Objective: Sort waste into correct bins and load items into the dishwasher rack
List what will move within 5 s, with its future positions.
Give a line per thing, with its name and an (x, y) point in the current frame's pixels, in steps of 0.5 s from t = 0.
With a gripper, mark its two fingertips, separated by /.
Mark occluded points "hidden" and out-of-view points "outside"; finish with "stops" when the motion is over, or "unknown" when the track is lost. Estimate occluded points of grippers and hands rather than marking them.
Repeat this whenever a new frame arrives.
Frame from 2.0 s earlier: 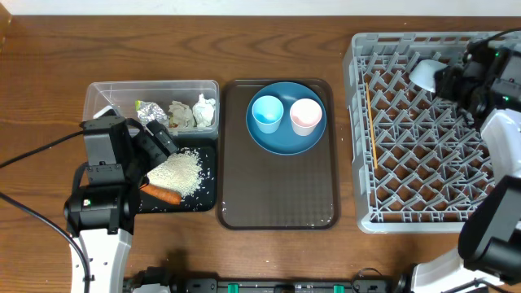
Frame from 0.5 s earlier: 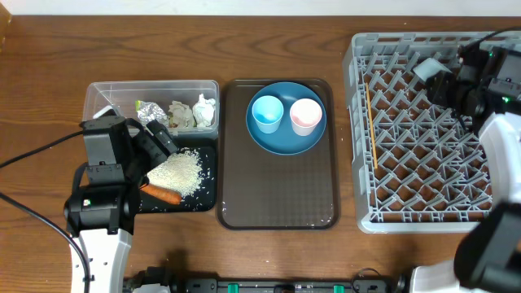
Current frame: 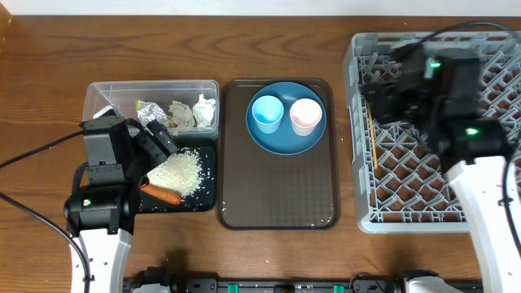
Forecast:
light blue cup: (268, 114) (268, 114) (268, 114) (268, 114) (268, 114) (268, 114) (268, 114) (268, 114) (265, 110) (263, 106) (238, 87)
robot's left gripper: (129, 150)/(164, 128) (129, 150)/(164, 128) (129, 150)/(164, 128) (129, 150)/(164, 128) (129, 150)/(164, 128) (167, 132)/(185, 122) (238, 106)/(257, 100) (247, 117)/(265, 112) (252, 114)/(261, 111) (254, 112)/(255, 111) (219, 95)/(220, 94)
robot's right gripper: (355, 90)/(373, 86) (297, 124)/(317, 114) (297, 129)/(317, 120) (304, 129)/(327, 119) (323, 140)/(362, 131) (326, 140)/(366, 132) (327, 140)/(367, 132) (330, 141)/(370, 132) (331, 141)/(371, 132) (331, 141)/(371, 132) (311, 145)/(346, 133)

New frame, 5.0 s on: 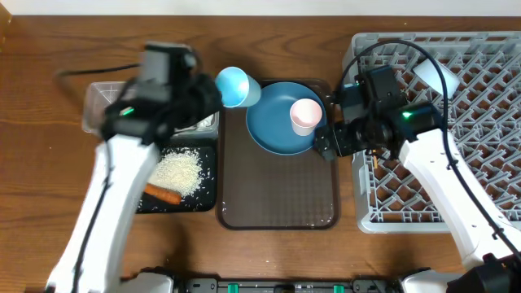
light blue cup: (238, 87) (268, 111) (291, 128) (292, 124) (293, 121) (295, 116) (298, 111) (301, 106) stops
robot's left gripper: (219, 95)/(220, 94) (243, 113)/(244, 113) (266, 127)/(267, 127) (267, 124)/(268, 124) (270, 116)/(270, 116) (267, 114)/(267, 114) (265, 113)/(266, 113) (262, 121)/(264, 121) (255, 116)/(258, 115) (261, 108)/(262, 108) (280, 123)/(280, 123)
robot's right gripper: (311, 145)/(346, 133) (317, 146)/(316, 121) (318, 146)/(310, 116) (302, 147)/(292, 117) (298, 143)/(288, 118) (298, 143)/(289, 119) (299, 138)/(293, 120) (310, 124)/(305, 106) (312, 124)/(308, 107) stops

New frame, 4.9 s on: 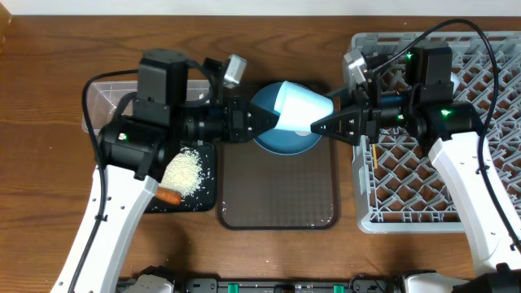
light blue cup: (303, 107) (302, 109) (343, 107) (384, 105) (410, 107) (414, 114) (412, 121) (408, 128) (401, 132) stops
robot's left gripper: (277, 121)/(278, 121) (276, 126)/(277, 126) (251, 130)/(255, 129) (221, 132)/(254, 126) stops
robot's right gripper: (312, 125)/(308, 110) (311, 123)/(308, 107) (334, 111)/(348, 107) (388, 108)/(410, 110) (404, 116)/(429, 119) (412, 114)/(438, 118) (406, 122)/(431, 125) (401, 135)/(425, 139) (392, 134)/(432, 141) (391, 119)/(429, 125) (380, 121)/(420, 129)

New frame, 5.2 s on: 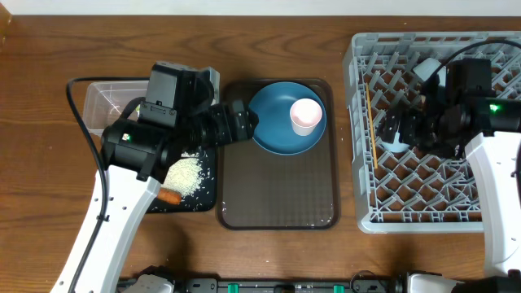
pink cup: (305, 116) (305, 116) (307, 116) (302, 115) (300, 103) (312, 102) (325, 122) (328, 125) (327, 125) (336, 119) (361, 107)
robot's left gripper: (220, 127)/(257, 118) (284, 108)/(299, 105) (284, 119)/(296, 116) (287, 121)/(290, 120) (277, 95)/(278, 94) (300, 112)/(301, 112) (310, 126)/(311, 126) (312, 127)/(312, 127) (309, 130)/(310, 129) (295, 129)/(306, 126) (268, 125)/(293, 120)
robot's right gripper: (379, 131)/(418, 143) (378, 136)/(417, 150) (378, 136)/(417, 150) (378, 136)/(417, 150) (376, 135)/(415, 148) (341, 150)/(351, 132) (343, 145)/(343, 117) (332, 145)/(329, 124) (329, 143)/(328, 124) (329, 139)/(330, 119) (360, 116)/(373, 109)

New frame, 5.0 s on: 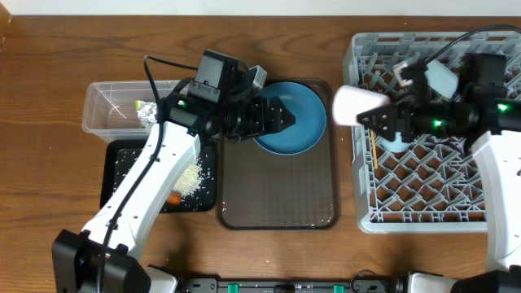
pink cup: (361, 107) (431, 116) hidden (454, 128) (447, 137) (448, 138) hidden hidden (448, 138) stops
robot's left gripper: (268, 125)/(293, 120) (265, 125)/(295, 119) (264, 125)/(295, 119) (264, 125)/(295, 119) (264, 125)/(295, 119) (264, 125)/(295, 119) (250, 112)/(280, 101) (201, 120)/(226, 97) (183, 119)/(212, 99) (179, 119)/(209, 99) (179, 119)/(209, 99)
robot's right gripper: (360, 116)/(373, 109) (423, 118)/(448, 125) (451, 111)/(476, 122) (445, 123)/(469, 134) (434, 121)/(474, 139) (407, 98)/(443, 112) (355, 111)/(390, 112) (304, 123)/(338, 110) (256, 141)/(283, 118) (255, 149)/(282, 126) (256, 146)/(283, 123)

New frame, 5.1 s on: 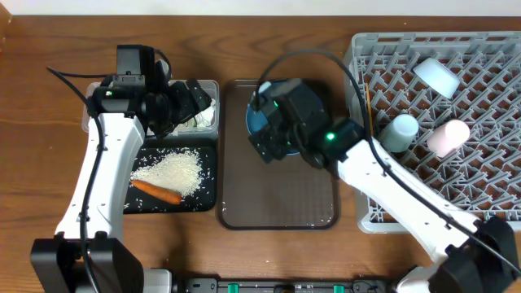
dark blue plate: (286, 118) (286, 118) (286, 118) (282, 122) (291, 105) (299, 89) (376, 61) (497, 61) (499, 76) (493, 68) (477, 62)
robot's right gripper: (252, 139)/(279, 115) (237, 147)/(260, 126) (241, 159)/(257, 143) (250, 161)/(258, 153) (252, 150)/(252, 150) (251, 140)/(251, 140) (366, 72)/(366, 72) (511, 65)/(511, 65) (510, 75)/(510, 75) (485, 59)/(485, 59) (475, 59)/(475, 59)

